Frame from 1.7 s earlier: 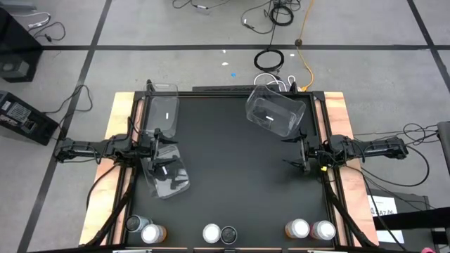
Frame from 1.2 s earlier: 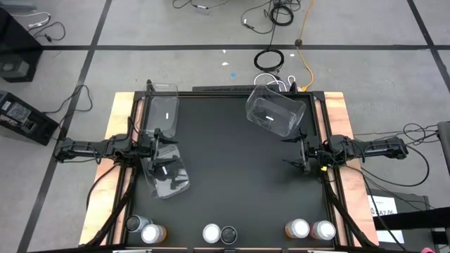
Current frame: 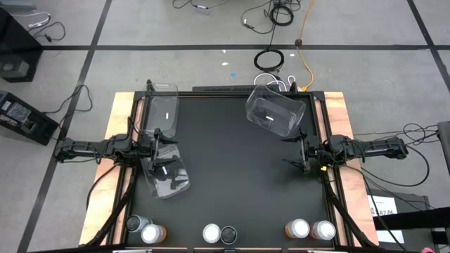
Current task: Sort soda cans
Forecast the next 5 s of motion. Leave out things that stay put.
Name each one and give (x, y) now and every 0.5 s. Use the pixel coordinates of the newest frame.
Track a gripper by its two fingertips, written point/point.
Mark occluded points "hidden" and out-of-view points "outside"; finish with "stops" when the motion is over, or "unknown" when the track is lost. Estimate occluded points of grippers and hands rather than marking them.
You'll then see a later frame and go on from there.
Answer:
robot's right gripper: (281, 159)/(280, 141) (281, 159)/(280, 141) (282, 149)/(284, 130) (276, 145)/(282, 129) (269, 137)/(278, 124) (264, 129)/(273, 116) (272, 119)/(281, 109) (275, 127)/(282, 115) (270, 128)/(277, 116) (269, 131)/(274, 120) (269, 127)/(270, 125)

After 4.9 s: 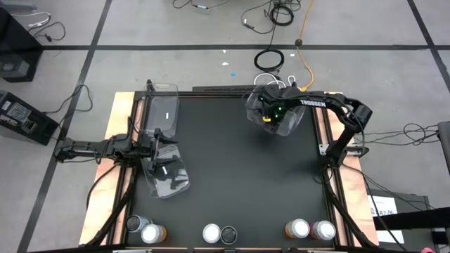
clear plastic container: (275, 110) (278, 113) (272, 133) (271, 153) (274, 170) stops
robot's right gripper: (269, 128)/(271, 124) (268, 129)/(268, 129) (251, 142)/(251, 142) (252, 158)/(252, 158) (253, 176)/(253, 176) (254, 177)/(254, 177) (254, 178)/(255, 178) (254, 177)/(254, 177) (251, 177)/(255, 177) (251, 168)/(256, 168) (255, 165)/(259, 162)

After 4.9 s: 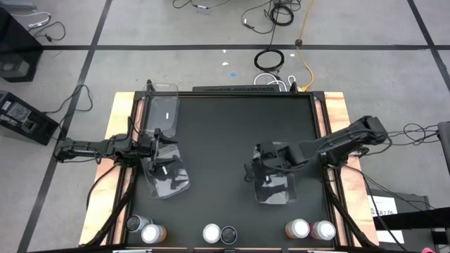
robot's left gripper: (177, 144)/(174, 161) (177, 144)/(174, 161) (177, 144)/(174, 161) (177, 144)/(174, 161) (177, 143)/(174, 158) (177, 139)/(175, 150) (177, 143)/(175, 151) (180, 134)/(180, 144) (205, 144)/(209, 154) (179, 149)/(190, 159) (152, 171)/(166, 176)
robot's right gripper: (253, 164)/(258, 162) (260, 181)/(263, 176) (260, 183)/(263, 178) (255, 181)/(258, 176) (252, 177)/(255, 173) (250, 174)/(254, 169) (250, 173)/(254, 168) (251, 173)/(255, 167) (259, 174)/(261, 168) stops

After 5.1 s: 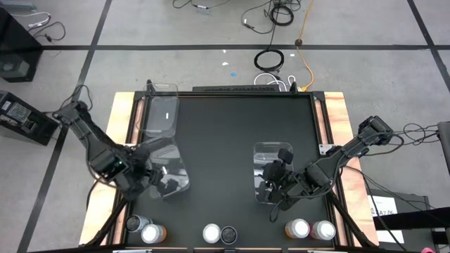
clear plastic container: (165, 168) (165, 168) (165, 168) (171, 171) (177, 174) (188, 170) (200, 163) (212, 159) (229, 164) stops
robot's left gripper: (148, 174)/(163, 178) (140, 177)/(157, 178) (146, 182)/(162, 182) (150, 181)/(159, 180) (160, 182)/(160, 182) (175, 174)/(175, 174) (190, 166)/(190, 166) (200, 167)/(200, 167) (215, 173)/(215, 172) (214, 170)/(216, 170) (210, 169)/(214, 169)
robot's right gripper: (259, 173)/(262, 167) (259, 173)/(262, 167) (259, 174)/(262, 168) (259, 174)/(261, 168) (259, 174)/(261, 168) (259, 174)/(261, 168) (259, 174)/(262, 168) (271, 168)/(273, 162) (289, 166)/(289, 160) stops

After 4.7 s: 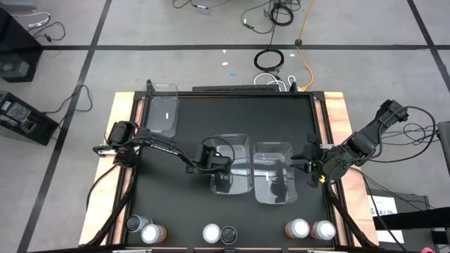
clear plastic container: (161, 110) (161, 110) (161, 110) (161, 110) (161, 110) (161, 110) (161, 110) (161, 110) (161, 110) (164, 119) (171, 139)
robot's left gripper: (211, 170)/(214, 170) (210, 169)/(214, 169) (210, 162)/(214, 163) (179, 130)/(183, 131) (154, 106)/(159, 107) (156, 106)/(160, 107) (158, 105)/(162, 106) (165, 105)/(174, 106) (173, 112)/(183, 113) (178, 116)/(178, 116) (185, 137)/(185, 137)
robot's right gripper: (290, 166)/(290, 160) (290, 166)/(290, 160) (289, 167)/(290, 161) (281, 159)/(282, 153) (266, 153)/(269, 148) (258, 152)/(261, 148) (257, 149)/(261, 146) (257, 153)/(260, 149) (257, 154)/(260, 150) (258, 155)/(260, 151) (266, 157)/(269, 153)

